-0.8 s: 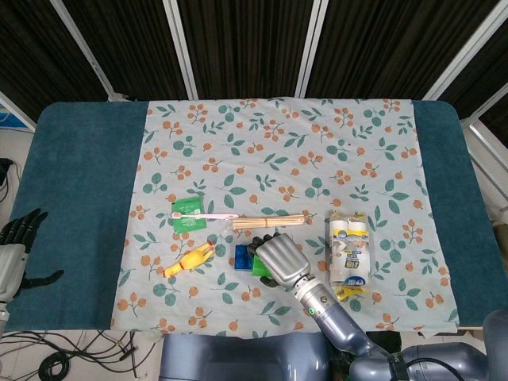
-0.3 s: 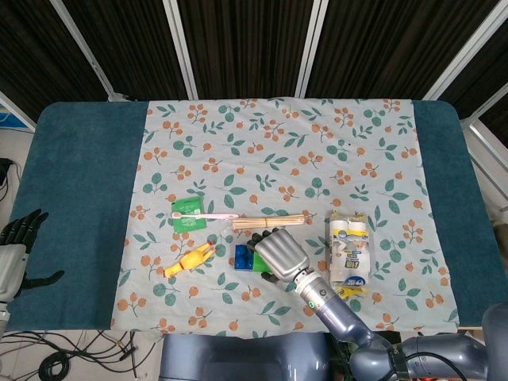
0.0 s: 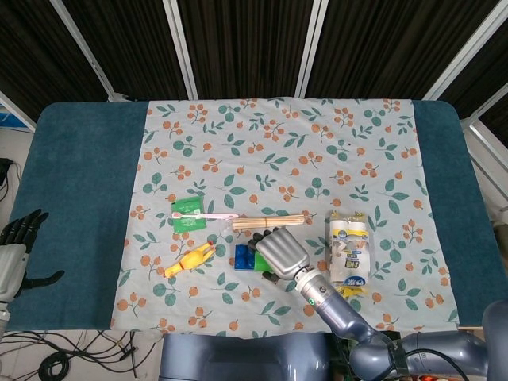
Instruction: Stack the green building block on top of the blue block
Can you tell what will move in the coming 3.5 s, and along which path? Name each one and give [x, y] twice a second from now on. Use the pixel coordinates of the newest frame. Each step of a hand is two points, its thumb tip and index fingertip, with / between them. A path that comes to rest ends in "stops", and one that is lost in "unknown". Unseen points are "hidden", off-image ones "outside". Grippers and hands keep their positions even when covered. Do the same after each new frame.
right robot hand: [263, 274]/[252, 251] [262, 273]/[249, 250] [261, 273]/[249, 251] [260, 273]/[248, 251] [258, 274]/[247, 251] [258, 275]/[246, 251] [265, 272]/[237, 225] [327, 268]/[310, 214]

